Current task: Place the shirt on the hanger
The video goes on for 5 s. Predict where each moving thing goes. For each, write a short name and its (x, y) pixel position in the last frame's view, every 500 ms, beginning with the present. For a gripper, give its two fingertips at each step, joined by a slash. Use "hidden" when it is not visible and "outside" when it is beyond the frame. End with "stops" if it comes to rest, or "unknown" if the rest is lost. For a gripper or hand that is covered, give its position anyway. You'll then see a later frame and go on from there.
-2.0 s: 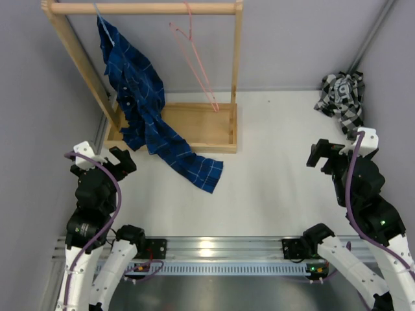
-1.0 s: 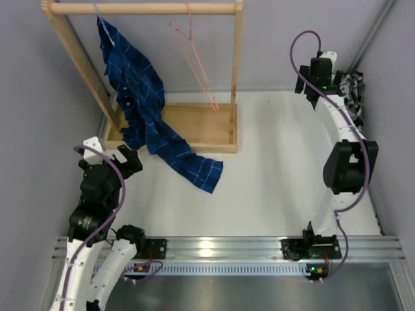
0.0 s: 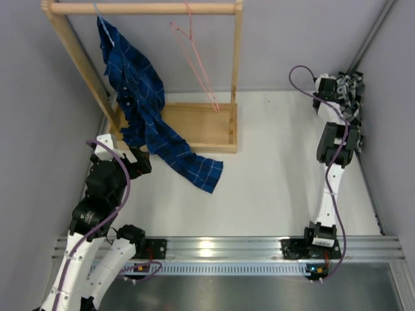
black and white checkered shirt: (344, 102) (278, 107) (273, 132) (288, 146) (290, 147) (290, 147) (290, 146) (298, 134) stops
robot's left gripper: (122, 158)/(147, 152) (120, 158)/(145, 152) (120, 158)/(144, 153) (124, 158)/(149, 153) (127, 157)/(151, 153) (128, 157)/(153, 154) (128, 157)/(153, 154) (128, 157)/(153, 154) (130, 157)/(155, 154) stops
robot's right gripper: (327, 107)/(327, 107) (287, 87)/(287, 87) (321, 81)/(321, 81) (310, 138)/(333, 146) (274, 171)/(290, 172) (258, 177)/(273, 173) (264, 162)/(264, 162) (294, 97)/(310, 101) (272, 135)/(292, 132) (268, 137)/(276, 135) (251, 131)/(257, 130)

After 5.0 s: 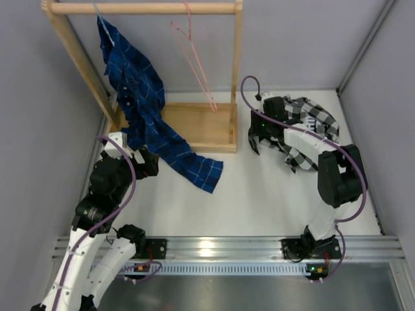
black and white checkered shirt: (296, 132) (296, 132) (296, 132) (290, 135) (279, 141) (277, 147) (272, 153) (263, 160) (256, 171) (252, 172) (237, 153)
robot's left gripper: (133, 157)/(157, 155) (134, 157)/(158, 155) (134, 157)/(158, 156) (173, 157)/(188, 163) (226, 161)/(239, 172) (242, 141)/(254, 155) (254, 144)/(254, 144) (232, 137)/(232, 137) (230, 157)/(230, 158) (230, 158)/(230, 158) (226, 98)/(227, 98)
robot's right gripper: (250, 131)/(257, 130) (266, 124)/(275, 123) (273, 128)/(273, 128) (264, 116)/(264, 116) (260, 127)/(260, 127) (261, 140)/(261, 140) (264, 139)/(264, 138) (260, 148)/(275, 135) (243, 158)/(251, 144) (239, 147)/(243, 144) (254, 104)/(254, 104)

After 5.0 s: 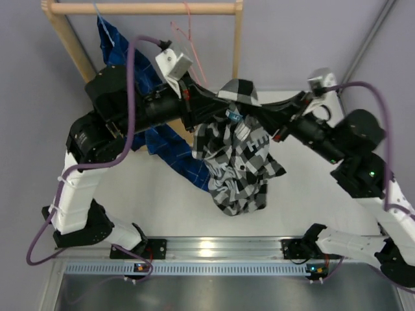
black and white checkered shirt: (237, 150) (241, 202) (241, 202) (240, 203) (241, 203) (241, 203) (238, 200) (224, 182) (215, 182) (218, 183) (219, 183)
robot's left gripper: (226, 101)/(226, 101) (233, 150)/(234, 150) (238, 151)/(238, 151) (242, 156)/(242, 156) (222, 144)/(240, 160) (218, 169)/(231, 179) (223, 155)/(223, 155) (185, 113)/(185, 113) (191, 175)/(191, 175) (205, 171)/(205, 171) (202, 175)/(202, 175)
robot's right gripper: (250, 107)/(250, 107) (267, 156)/(267, 156) (261, 161)/(274, 150) (251, 150)/(256, 145) (257, 139)/(257, 139) (267, 139)/(267, 139) (264, 139)/(264, 139) (265, 113)/(265, 113) (252, 182)/(255, 180) (222, 139)/(242, 126) (196, 90)/(204, 84)

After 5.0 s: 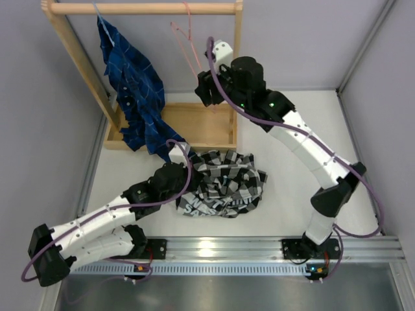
black and white checkered shirt: (219, 183) (219, 183) (219, 183) (219, 183) (219, 183) (218, 183) (216, 183) (211, 181) (211, 181) stops
pink wire hanger: (195, 59) (191, 56) (189, 55) (191, 52) (200, 52) (221, 77) (255, 148) (263, 180) (251, 177) (245, 168) (233, 165)
robot's left gripper: (202, 175)/(202, 175) (203, 180)/(203, 180) (204, 182)/(204, 182) (203, 181)/(203, 181) (196, 178)/(196, 178) (191, 173)/(191, 173) (194, 160)/(194, 160) (196, 152)/(197, 152) (209, 159)/(209, 159) (208, 152)/(208, 152) (220, 153)/(220, 153)
robot's right gripper: (196, 91)/(207, 83) (198, 84)/(201, 82) (201, 82)/(203, 81) (201, 76)/(201, 76) (202, 64)/(202, 64) (235, 94)/(235, 94) (280, 172)/(280, 172) (288, 198)/(288, 198) (269, 192)/(269, 192) (265, 185)/(265, 185) (247, 183)/(247, 183)

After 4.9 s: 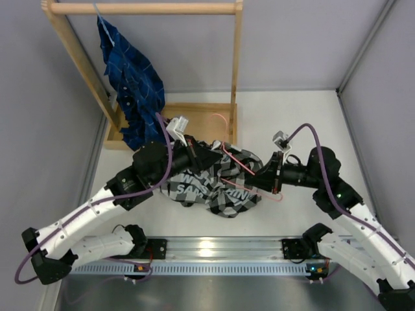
black and white checkered shirt: (210, 178) (202, 185) (197, 186) (196, 178) (197, 175) (197, 185) (197, 191) (196, 194) (196, 194) (195, 194) (195, 191)
pink wire hanger: (232, 165) (234, 166) (234, 164) (236, 154) (238, 156) (241, 169) (238, 180) (238, 188) (237, 189) (234, 174) (221, 157)
robot's left gripper: (222, 155)/(222, 155) (212, 146)/(212, 146) (231, 163)/(231, 163) (228, 148)/(243, 166) (190, 104)/(212, 133) (218, 131)/(224, 161) (226, 151)/(224, 177) (227, 169)/(224, 183) (225, 181)/(224, 182) (223, 174)/(223, 175) (203, 158)/(204, 159)
robot's right gripper: (245, 181)/(245, 181) (258, 184)/(258, 183) (250, 182)/(251, 182) (251, 174)/(251, 174) (250, 174)/(250, 174) (256, 184)/(256, 184) (255, 193)/(255, 193) (256, 200)/(256, 200) (255, 198)/(255, 198) (261, 189)/(272, 165) (256, 182)/(263, 175)

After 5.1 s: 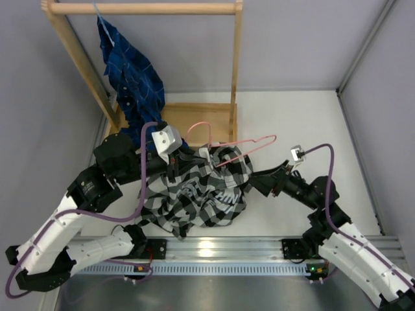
black and white checkered shirt: (196, 190) (197, 188) (197, 187) (198, 188) (199, 188) (205, 191) (207, 188) (205, 180) (229, 165) (232, 179) (243, 201)
pink wire hanger: (217, 153) (215, 148) (217, 143) (220, 145) (217, 147) (209, 161) (206, 164) (206, 148) (242, 126) (249, 149) (258, 185)
robot's left gripper: (204, 156)/(205, 157) (204, 151)/(205, 152) (208, 145)/(209, 147) (214, 148)/(214, 149) (209, 150)/(210, 151) (197, 170)/(198, 171) (194, 179)/(195, 180) (195, 151)/(196, 152) (239, 129)/(239, 130) (240, 153)/(240, 155) (244, 184)/(244, 185)
robot's right gripper: (247, 178)/(251, 174) (244, 173)/(246, 169) (247, 170)/(249, 168) (242, 168)/(243, 167) (244, 152)/(244, 152) (255, 139)/(255, 139) (252, 127)/(252, 127) (248, 146)/(248, 146) (239, 163)/(245, 158) (276, 165)/(287, 151) (243, 169)/(243, 168)

